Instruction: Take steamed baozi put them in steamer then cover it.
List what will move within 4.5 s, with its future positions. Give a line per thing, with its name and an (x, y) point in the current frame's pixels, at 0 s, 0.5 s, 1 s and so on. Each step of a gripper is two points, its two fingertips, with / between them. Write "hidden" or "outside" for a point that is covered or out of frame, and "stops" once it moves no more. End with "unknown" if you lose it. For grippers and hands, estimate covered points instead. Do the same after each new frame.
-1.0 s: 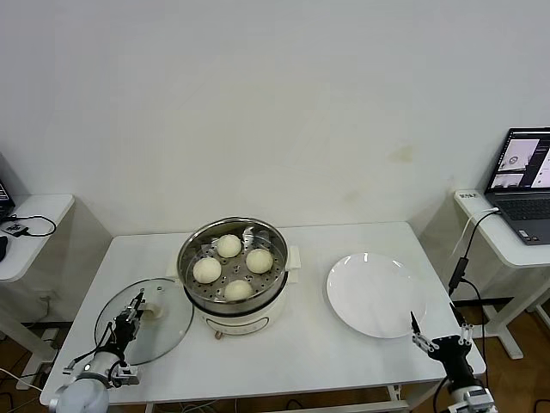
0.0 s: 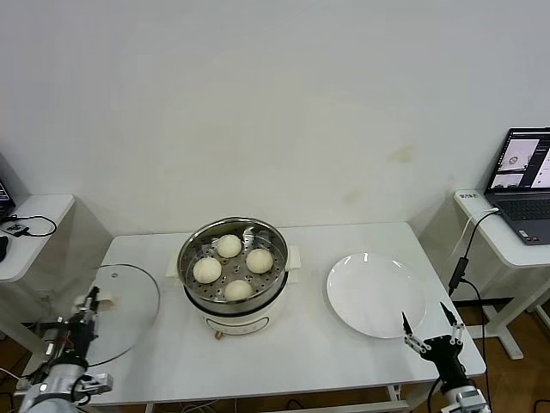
glass lid with white handle: (99, 315) (97, 287) (143, 265) (196, 255) (224, 254) (231, 256) stops
robot's left gripper: (109, 289)/(110, 290) (71, 263)/(73, 265) (120, 234)/(121, 236) (181, 224)/(182, 226) (224, 219)/(225, 221) (233, 226)/(234, 228) (235, 229)/(236, 231) (232, 223)/(235, 234) (216, 225)/(228, 249) (159, 261)/(197, 278)
robot's right gripper: (444, 304)/(407, 312) (438, 305)/(401, 313) (436, 308)/(399, 316) (431, 314)/(394, 322) (431, 319)/(394, 326) (429, 321)/(392, 329) (426, 322)/(390, 330) (422, 322)/(386, 330) (417, 324)/(382, 333) (410, 321)/(375, 331)

